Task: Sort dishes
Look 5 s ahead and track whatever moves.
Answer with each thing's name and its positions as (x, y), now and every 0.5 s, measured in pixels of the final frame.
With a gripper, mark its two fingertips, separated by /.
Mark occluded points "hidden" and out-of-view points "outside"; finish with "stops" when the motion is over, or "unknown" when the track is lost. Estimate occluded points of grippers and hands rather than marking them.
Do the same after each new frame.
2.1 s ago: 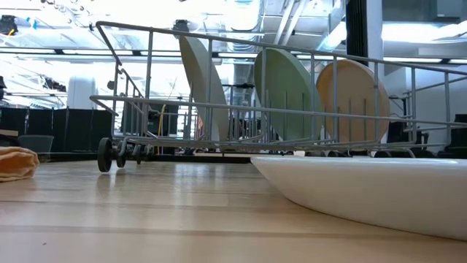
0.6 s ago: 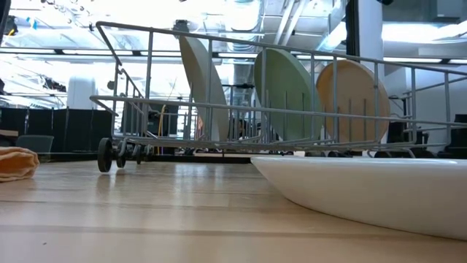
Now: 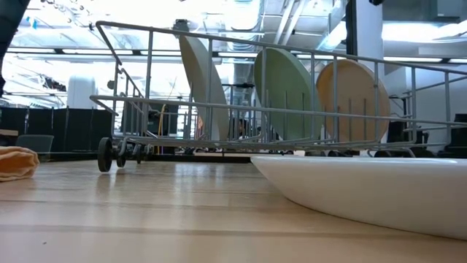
blue plate: hidden (231, 7) (234, 30) (237, 53) (241, 77) (245, 81) (249, 85) (253, 90) (252, 96) (250, 101) (249, 108)
left gripper: outside outside outside outside (239, 58)/(242, 54) (244, 61)/(247, 56) (248, 63)/(252, 58) (252, 66)/(257, 61) (249, 73)/(254, 67) (247, 80)/(250, 74) (244, 82)/(250, 76)

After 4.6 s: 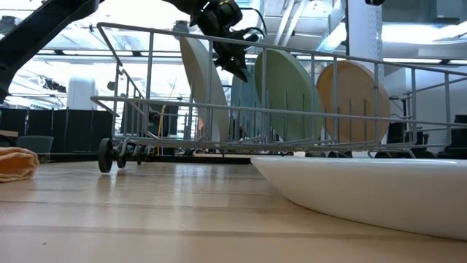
blue plate: (250, 102) (249, 110) (248, 114) stops
left gripper: (246, 82)/(250, 75) (244, 82)/(250, 77) (236, 69)/(242, 66) (219, 40)/(225, 37) (201, 23)/(205, 18) outside outside outside outside outside outside

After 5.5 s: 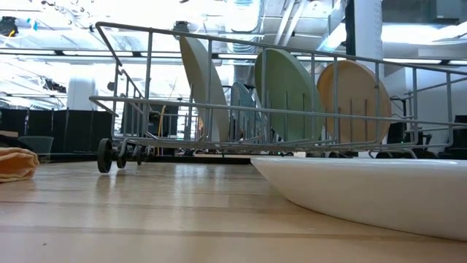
white plate: (416, 193) (416, 193) (410, 195) (401, 199) (392, 203) (384, 197) (385, 110) (394, 0) hidden hidden hidden

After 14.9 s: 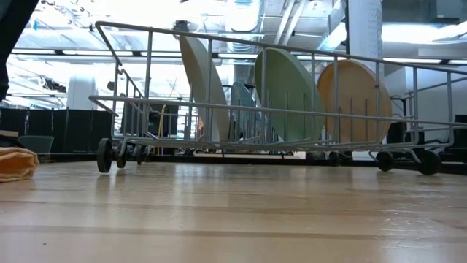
white plate: hidden hidden hidden hidden (275, 0) (284, 9) (292, 9) (294, 10) (296, 20) (300, 36) (304, 52)
left gripper: outside outside outside outside outside (269, 5)/(266, 8) (274, 2)/(270, 5) (274, 2)/(270, 5) (252, 13)/(252, 15) (217, 29)/(221, 31) (182, 45)/(190, 47)
right gripper: outside outside outside outside outside outside outside (319, 1)/(316, 1) (319, 9)/(316, 8) (319, 22)/(316, 20) (320, 34)/(316, 32)

